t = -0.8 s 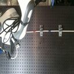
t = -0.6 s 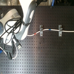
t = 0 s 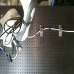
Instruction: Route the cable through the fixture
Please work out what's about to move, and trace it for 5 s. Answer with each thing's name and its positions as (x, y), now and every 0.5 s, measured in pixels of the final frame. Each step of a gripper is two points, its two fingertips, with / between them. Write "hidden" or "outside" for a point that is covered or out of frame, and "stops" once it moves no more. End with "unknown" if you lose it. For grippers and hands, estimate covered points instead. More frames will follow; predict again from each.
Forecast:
robot's right gripper: (16, 34)/(16, 33) (17, 35)/(17, 34) (21, 39)/(21, 39) (22, 39)/(22, 39) (21, 34)/(21, 34) (23, 29)/(23, 29) (22, 29)/(22, 28) (22, 29)/(22, 28) (21, 29)/(21, 29) (20, 31)/(20, 30) (19, 31)/(19, 30)

